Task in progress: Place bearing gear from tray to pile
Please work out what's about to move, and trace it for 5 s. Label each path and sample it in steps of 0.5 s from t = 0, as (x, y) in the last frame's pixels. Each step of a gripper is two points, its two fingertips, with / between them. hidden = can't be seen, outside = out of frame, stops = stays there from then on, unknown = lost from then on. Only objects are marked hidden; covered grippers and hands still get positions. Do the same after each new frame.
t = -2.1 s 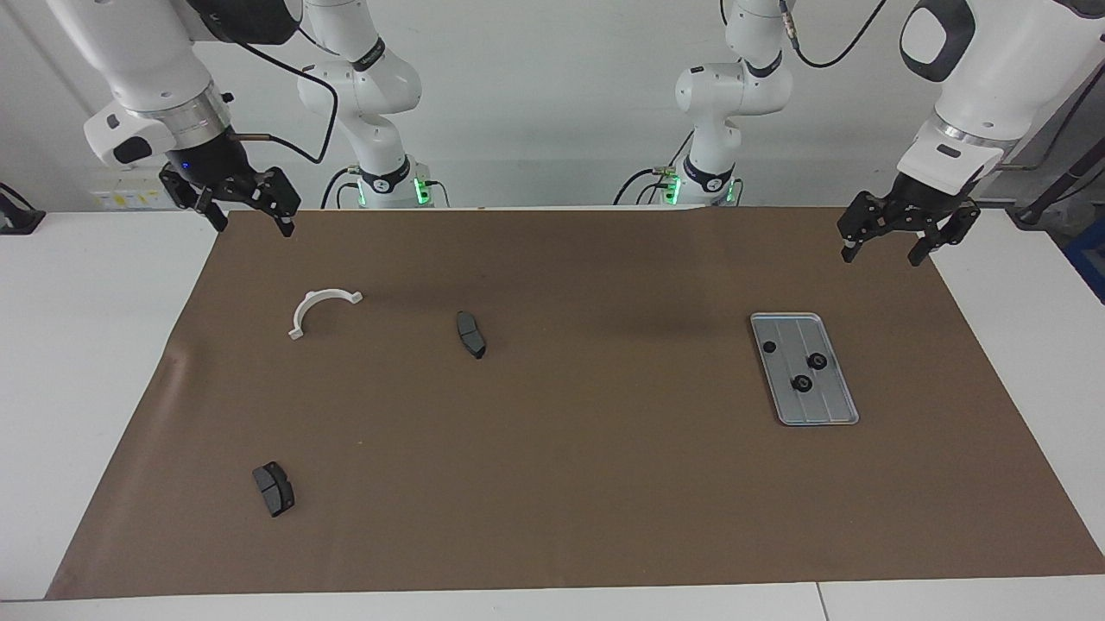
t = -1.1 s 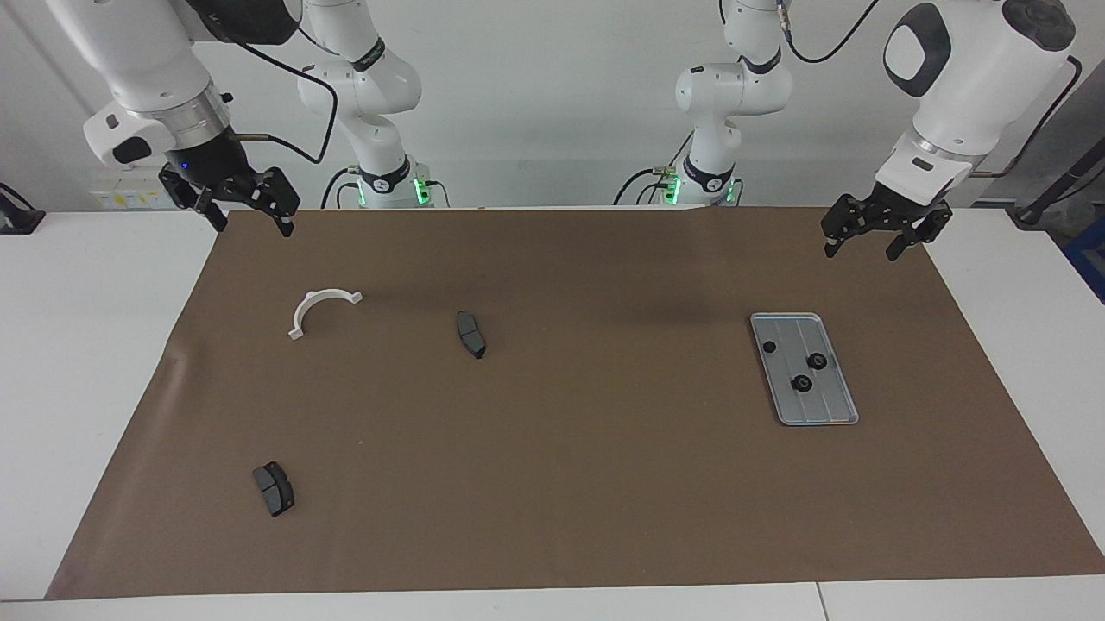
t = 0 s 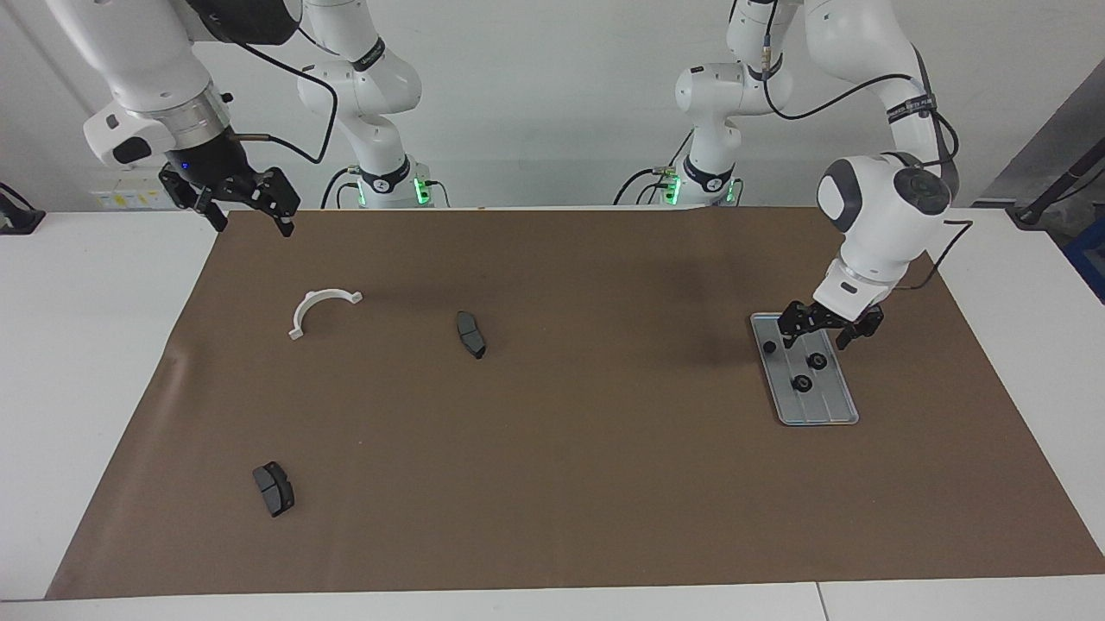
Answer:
black bearing gear: (801, 383) (801, 383) (801, 383) (801, 383) (804, 387) (731, 387) (632, 371) (584, 369) (580, 378) stops
robot's left gripper: (790, 346)/(839, 346) (781, 379)/(825, 377) (790, 388)/(820, 386) (795, 390)/(814, 389) (802, 393)/(819, 391) (724, 397)/(740, 392) (620, 372)/(637, 368) (566, 363)/(594, 360) (577, 373)/(623, 366) (727, 387)/(773, 377) (781, 371)/(826, 364)
robot's right gripper: (223, 227)/(285, 232) (224, 227)/(286, 232) (225, 227)/(286, 232) (224, 227)/(286, 232) (224, 227)/(286, 232) (224, 227)/(286, 232) (224, 227)/(285, 232) (223, 227)/(285, 232) (224, 227)/(285, 233) (274, 246)/(337, 247) (415, 317)/(473, 318)

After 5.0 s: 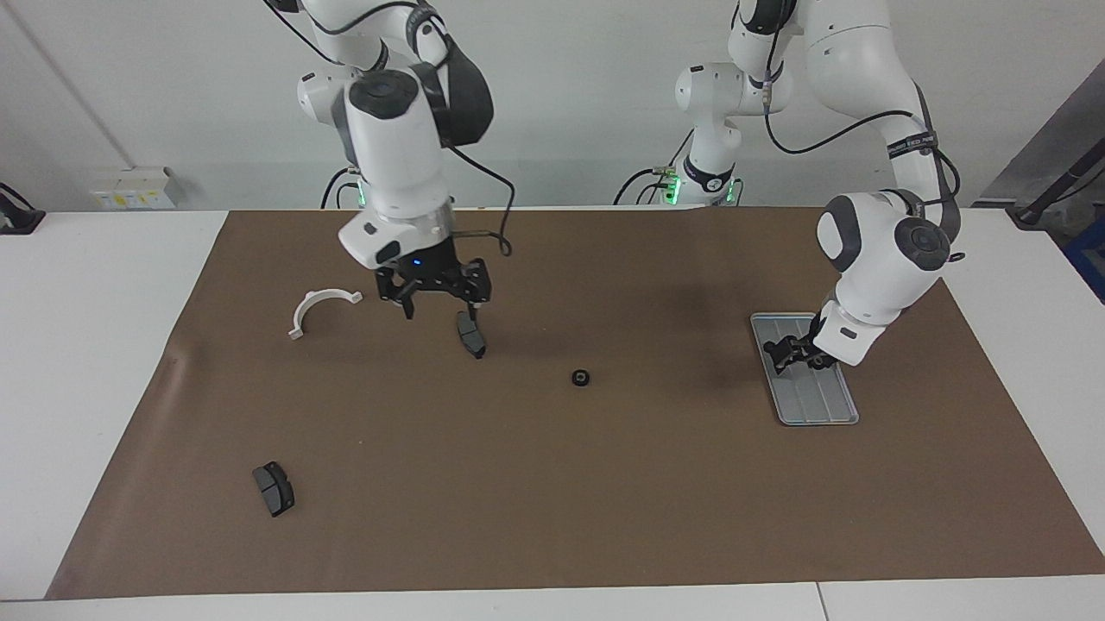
black bearing gear: (580, 378) (580, 378) (580, 378) (580, 378) (580, 378) (580, 378) (580, 378) (576, 377) (528, 375) (406, 380) (326, 393)
black bearing gear: (817, 361) (817, 361) (817, 361) (817, 361) (817, 361) (817, 361) (817, 361) (817, 361) (816, 364) (760, 367) (642, 362)
robot's left gripper: (781, 371)/(826, 364) (792, 362)/(834, 356) (793, 355)/(832, 346) (792, 363)/(825, 346) (799, 364)/(826, 345) (805, 366)/(828, 347) (805, 365)/(822, 350) (808, 363)/(820, 354) (810, 365)/(819, 357) (768, 373)/(779, 365) (622, 354)/(637, 350)
robot's right gripper: (412, 315)/(470, 316) (523, 353)/(573, 356) (547, 379)/(596, 383) (554, 373)/(601, 376) (558, 373)/(594, 375) (564, 376)/(595, 377) (565, 377)/(595, 378) (571, 377)/(588, 378) (535, 377)/(554, 378) (383, 373)/(404, 373) (314, 395)/(333, 393)

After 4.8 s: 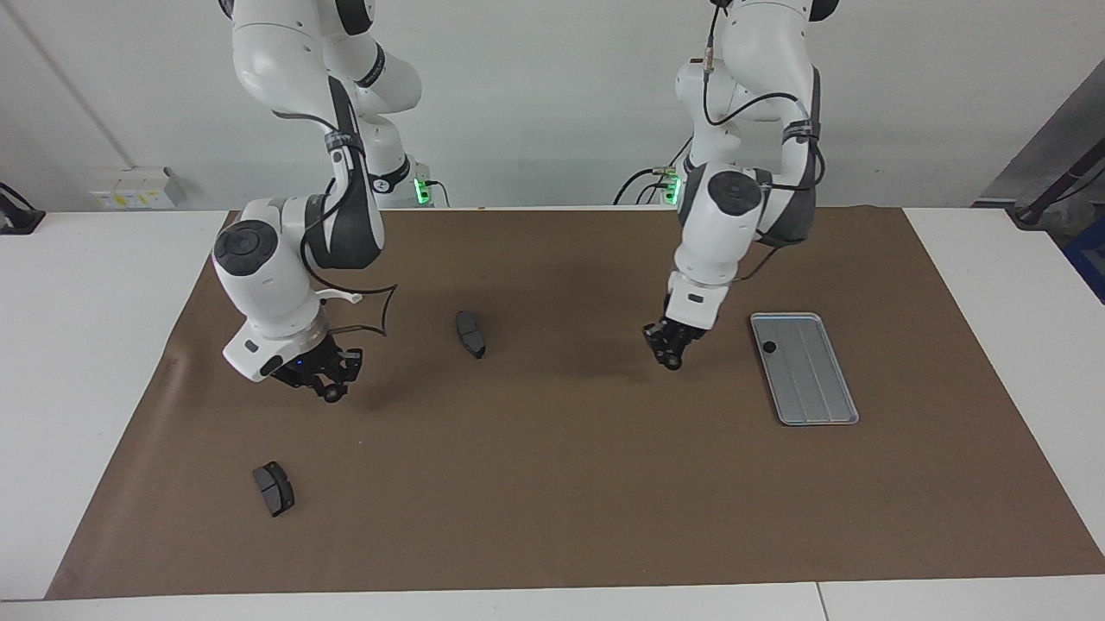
black bearing gear: (672, 362) (582, 362) (566, 374) (566, 374) (566, 374) (566, 374) (566, 374) (566, 374) (566, 374) (566, 374) (554, 379)
robot's left gripper: (667, 362)/(681, 356) (568, 360)/(585, 358) (538, 350)/(577, 347) (647, 383)/(691, 368) (729, 370)/(762, 346) (759, 365)/(780, 334) (772, 370)/(781, 339) (770, 365)/(776, 336) (768, 360)/(772, 334) (771, 358)/(773, 336) (783, 358)/(784, 337)
robot's right gripper: (324, 391)/(344, 389) (309, 392)/(327, 390) (298, 394)/(337, 389) (331, 370)/(386, 368) (472, 349)/(524, 347) (542, 374)/(589, 371) (544, 378)/(590, 375) (550, 379)/(579, 377) (551, 379)/(578, 377) (558, 377)/(575, 376) (551, 379)/(568, 378)

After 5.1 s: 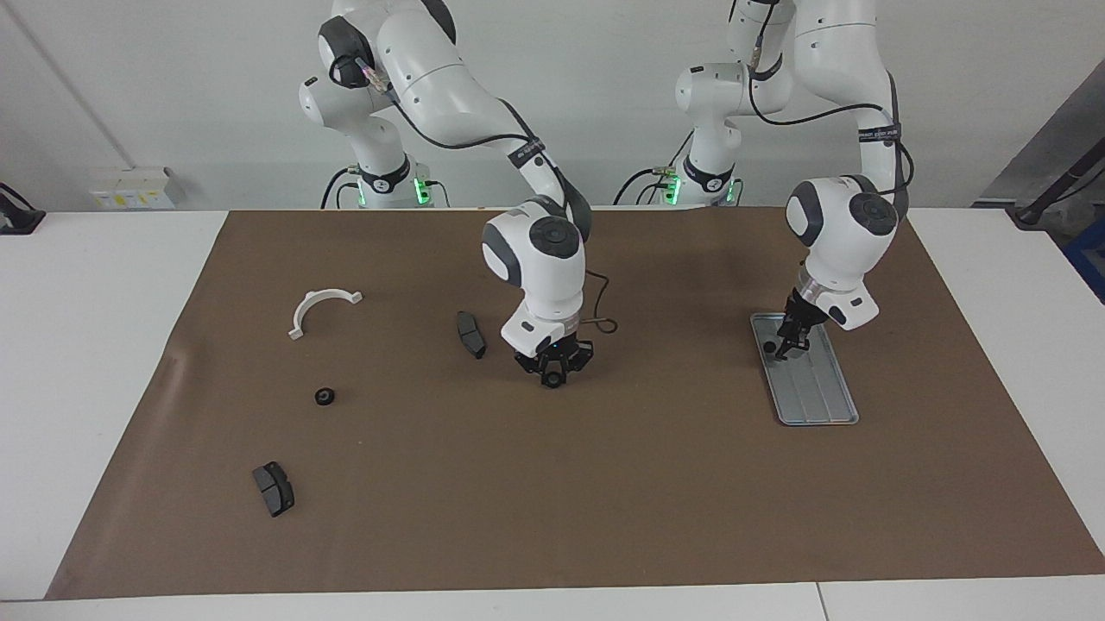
black bearing gear: (552, 379) (422, 381) (381, 378) stops
small black bearing gear: (768, 347) (768, 347) (768, 347) (768, 348) (774, 354) (751, 364) (638, 361) (592, 372) (573, 377) stops
robot's left gripper: (783, 358)/(784, 337) (775, 359)/(775, 338) (770, 359)/(770, 340) (770, 354)/(770, 345) (777, 360)/(777, 350) (764, 377)/(765, 367) (624, 359)/(634, 353) (563, 366)/(575, 363) (561, 367)/(608, 357) (759, 333)/(812, 322) (864, 286)/(919, 278)
robot's right gripper: (545, 381)/(562, 381) (412, 384)/(432, 383) (367, 384)/(385, 381) (363, 375)/(391, 371) (346, 376)/(396, 372) (326, 373)/(380, 370) (313, 365)/(371, 362) (317, 371)/(374, 368) (339, 370)/(395, 367) (446, 363)/(498, 359) (542, 377)/(589, 373)

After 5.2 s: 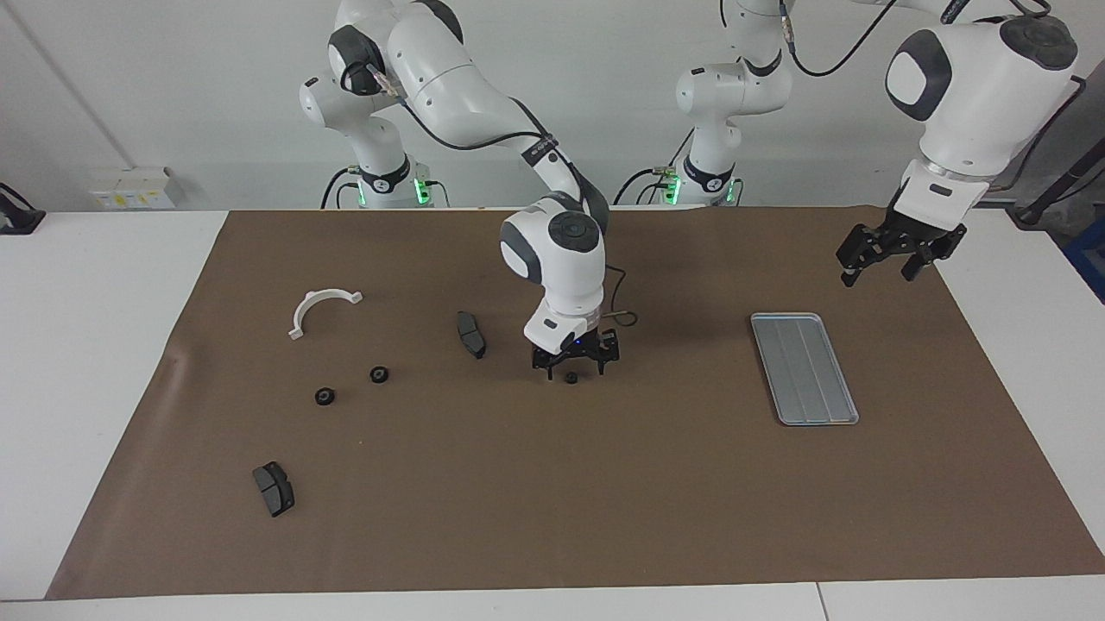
small black bearing gear: (572, 378) (572, 378) (571, 378) (570, 378) (539, 383) (399, 417) (356, 444) stops
robot's left gripper: (852, 281)/(908, 275) (845, 281)/(902, 276) (846, 281)/(903, 276) (846, 281)/(902, 276) (841, 282)/(898, 277) (824, 283)/(880, 279) stops
robot's right gripper: (552, 377)/(598, 373) (558, 380)/(585, 378) (557, 380)/(581, 378) (563, 381)/(575, 379) (530, 387)/(543, 386) (391, 417)/(405, 417) (341, 451)/(354, 451) (344, 450)/(360, 451) (306, 424)/(361, 426) (255, 350)/(315, 355) (227, 254)/(289, 260)

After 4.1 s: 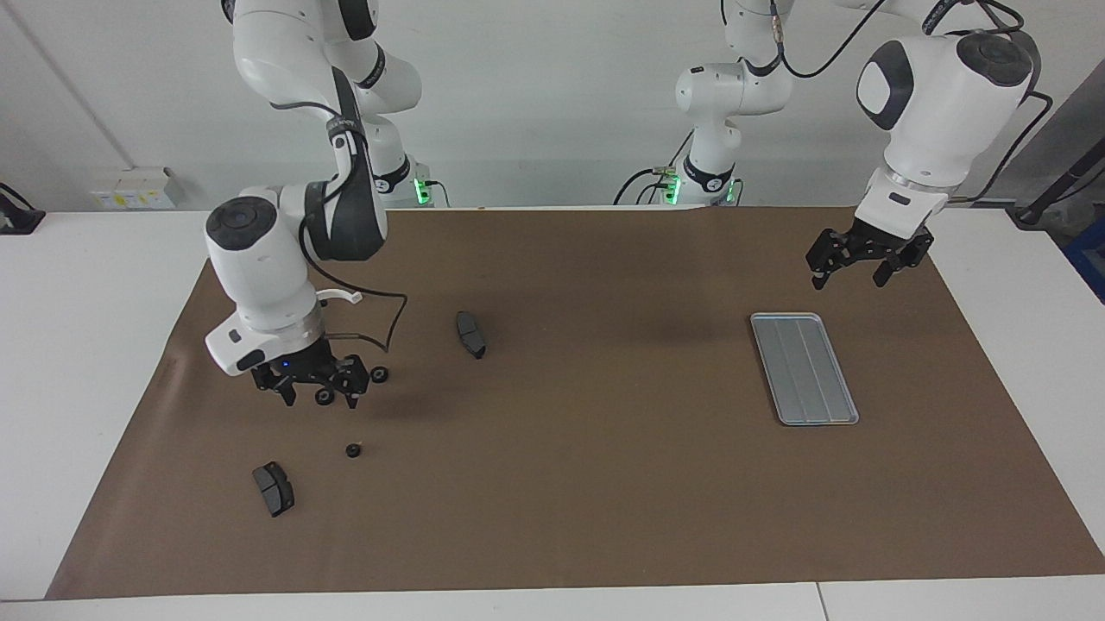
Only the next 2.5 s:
robot's right gripper: (294, 403)/(351, 406) (244, 323)/(305, 329) (212, 231)/(275, 237) (222, 230)/(285, 234) (213, 231)/(274, 235) (223, 229)/(285, 233)

